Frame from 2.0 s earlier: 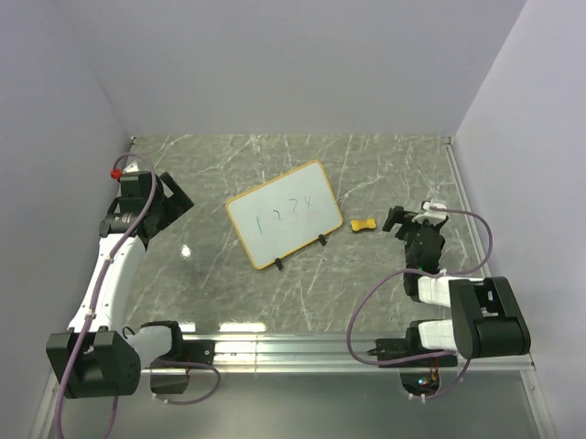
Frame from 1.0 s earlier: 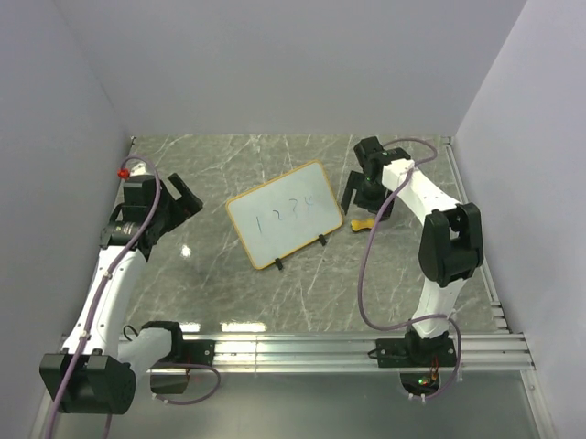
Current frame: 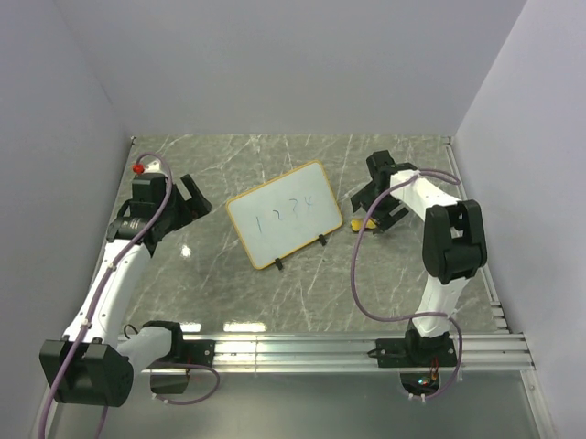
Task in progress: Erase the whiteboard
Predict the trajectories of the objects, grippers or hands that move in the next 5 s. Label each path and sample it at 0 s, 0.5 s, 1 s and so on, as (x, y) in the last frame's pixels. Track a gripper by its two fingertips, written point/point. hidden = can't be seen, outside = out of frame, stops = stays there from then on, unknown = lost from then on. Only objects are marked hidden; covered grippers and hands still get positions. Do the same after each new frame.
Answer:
yellow bone-shaped eraser: (363, 225) (364, 225) (365, 218) (351, 188) (309, 194) (281, 197) (274, 202) (268, 206) (265, 207) (262, 237) (269, 242)
robot's left gripper: (181, 219)/(209, 205) (182, 219)/(210, 205) (189, 223)/(211, 213) (217, 230)/(231, 224) (217, 233)/(229, 229) (225, 232)/(234, 231) (245, 237)/(247, 236) (252, 231)/(252, 231) (250, 230)/(250, 230) stops
robot's right gripper: (357, 212)/(375, 232) (363, 223)/(370, 231) (364, 223)/(370, 229) (348, 181)/(355, 187) (306, 191)/(314, 195) (278, 189)/(287, 192) (270, 194)/(279, 197) (264, 201)/(273, 202) (263, 200)/(271, 203) (259, 227)/(267, 229) (261, 251)/(270, 252)

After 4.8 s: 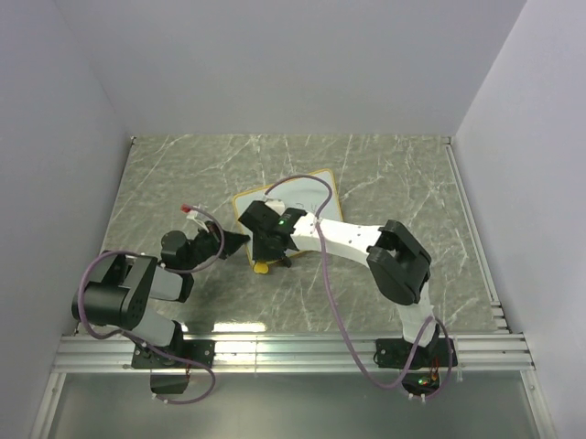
yellow-framed whiteboard: (287, 218) (279, 206) stops
yellow bone-shaped eraser: (262, 262) (282, 202) (275, 195) (278, 212) (300, 189) (293, 192) (280, 208) (301, 181) (281, 183) (294, 185) (310, 184)
wire stand with black feet: (285, 226) (275, 220) stops
robot's right gripper: (258, 257)/(267, 257) (278, 196)/(286, 199) (273, 186)/(280, 190) (275, 213)/(283, 216) (303, 178)/(309, 183) (294, 183)/(300, 188) (269, 210)/(275, 214) (306, 167)/(311, 173) (275, 180)/(280, 186) (284, 186)/(289, 192) (318, 176)/(323, 182)

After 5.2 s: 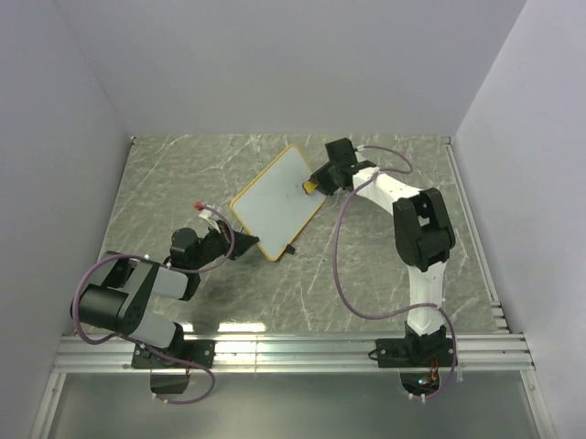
yellow bone-shaped eraser: (314, 184) (276, 203) (287, 186) (296, 176) (283, 185) (294, 185) (286, 172) (290, 185) (299, 193) (288, 166) (291, 181)
robot's left gripper: (258, 238)/(258, 238) (258, 240)/(258, 240) (259, 240)/(259, 240) (260, 241)/(261, 241) (261, 242)/(261, 242) (262, 243)/(262, 243) (264, 244)/(264, 245) stops
robot's right gripper: (311, 181)/(315, 187) (271, 199)/(276, 205) (282, 184)/(287, 190) (301, 171)/(306, 177) (280, 182)/(285, 188) (298, 170)/(302, 177) (285, 173)/(289, 179) (281, 174)/(285, 180) (300, 195)/(305, 201) (283, 157)/(287, 163) (290, 179)/(294, 185)

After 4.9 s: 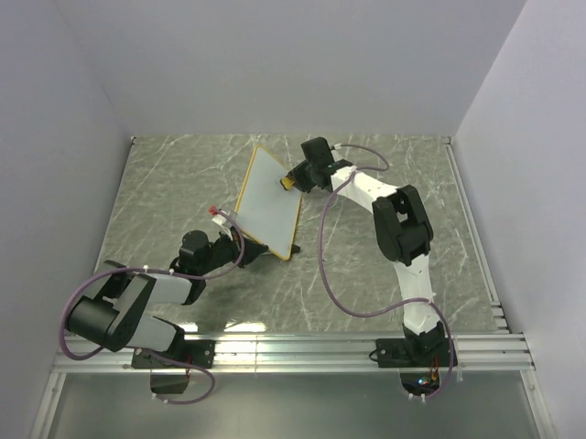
yellow-framed whiteboard: (268, 202) (268, 202) (268, 202) (268, 202) (270, 201) (272, 195) (269, 188) (271, 193) (272, 217) (294, 217) (301, 218)
yellow bone-shaped eraser: (291, 180) (293, 185) (286, 179) (293, 187) (327, 189) (339, 210) (339, 219) (339, 219) (339, 219) (340, 219) (347, 219)
wire stand with black feet: (266, 225) (266, 225) (266, 225) (266, 225) (266, 226) (264, 230) (264, 231) (263, 231) (257, 232) stops
robot's left gripper: (267, 247)/(267, 247) (268, 247)/(268, 248) (268, 247)/(268, 248) (268, 248)/(269, 248) (269, 248)/(270, 249) (270, 239)/(271, 240) (250, 219)/(250, 219) (261, 223)/(262, 223) (279, 268)/(279, 268) (267, 254)/(290, 257) (228, 204)/(251, 201)
robot's right gripper: (288, 178)/(293, 184) (290, 181)/(294, 187) (271, 165)/(276, 171) (293, 186)/(298, 192) (320, 172)/(326, 178) (339, 202)/(364, 220) (334, 197)/(360, 213) (332, 213)/(357, 229) (322, 203)/(345, 220) (285, 211)/(307, 226) (289, 221)/(312, 234)

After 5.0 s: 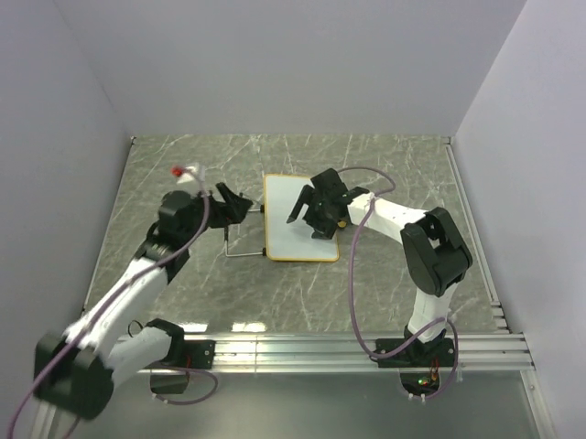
yellow-framed whiteboard: (301, 218) (301, 218) (301, 218) (302, 218) (303, 218) (310, 214) (309, 200) (282, 181) (258, 195) (248, 213) (252, 214)
robot's left gripper: (228, 204)/(251, 201) (269, 189)/(283, 190) (263, 210)/(278, 207) (262, 211)/(278, 209) (264, 224)/(280, 221) (287, 222)/(289, 221) (293, 200)/(294, 200) (270, 187)/(271, 186) (245, 204)/(246, 204) (238, 217)/(239, 217) (242, 215)/(243, 215)
robot's right gripper: (289, 221)/(312, 234) (296, 225)/(319, 238) (296, 223)/(319, 237) (300, 220)/(322, 234) (307, 219)/(328, 234) (310, 215)/(331, 230) (317, 209)/(338, 225) (340, 196)/(361, 214) (345, 211)/(367, 228) (349, 222)/(372, 239) (351, 223)/(374, 240)

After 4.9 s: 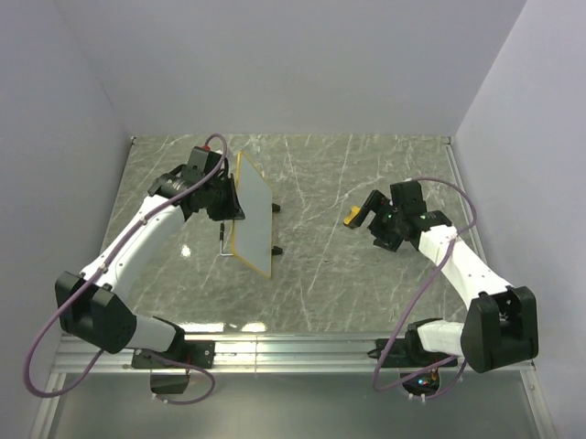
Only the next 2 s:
robot's left gripper: (242, 216)/(243, 216) (240, 214)/(244, 213) (234, 215)/(248, 212) (215, 212)/(238, 206) (200, 208)/(223, 202)
robot's right gripper: (351, 224)/(374, 241) (352, 228)/(375, 245) (352, 228)/(375, 245) (352, 217)/(374, 234) (313, 191)/(336, 198)

